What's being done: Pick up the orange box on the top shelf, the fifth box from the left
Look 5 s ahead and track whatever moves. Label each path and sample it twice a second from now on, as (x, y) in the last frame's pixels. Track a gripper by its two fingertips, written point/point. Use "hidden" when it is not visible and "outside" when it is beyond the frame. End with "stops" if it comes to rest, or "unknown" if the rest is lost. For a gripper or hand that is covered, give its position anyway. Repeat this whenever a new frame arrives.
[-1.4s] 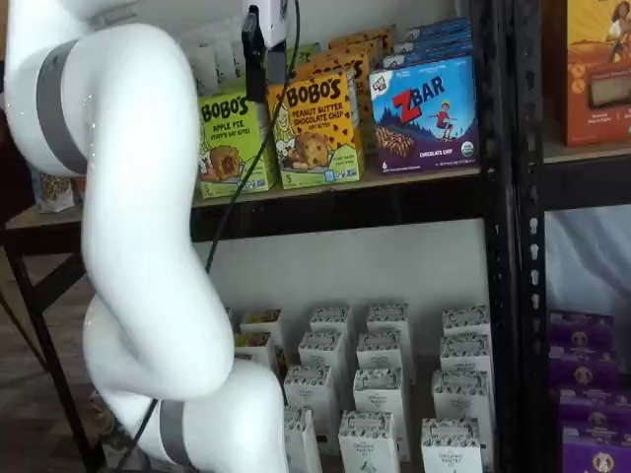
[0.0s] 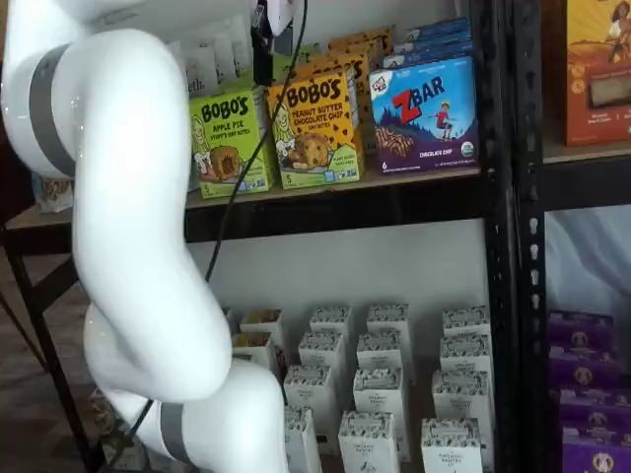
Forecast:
gripper: (264, 80)/(282, 52) (271, 88)/(288, 60) (279, 98)/(295, 69) (287, 110)/(302, 80) (291, 120)/(305, 94) (292, 126)/(306, 99) (292, 122)/(304, 100) (293, 120)/(302, 103) (293, 119)/(302, 102) (294, 118)/(301, 103) (295, 117)/(299, 109)

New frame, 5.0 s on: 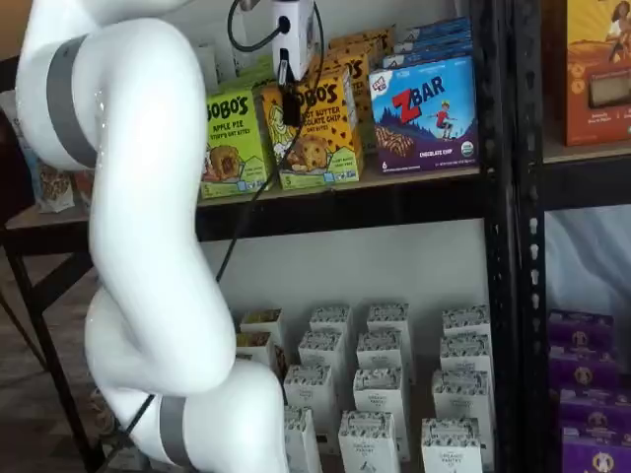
orange Bobo's peanut butter box: (314, 128) (312, 127) (308, 123) (297, 113) (290, 109) (287, 115) (284, 125) (282, 132) (280, 135) stops
gripper: (295, 117)/(299, 109) (293, 116)/(297, 108) (289, 108)/(293, 102) (275, 97)/(280, 90) (268, 92)/(274, 86) (265, 100)/(271, 94) (262, 111)/(268, 104) (260, 118)/(266, 111) (260, 121)/(263, 117) stops

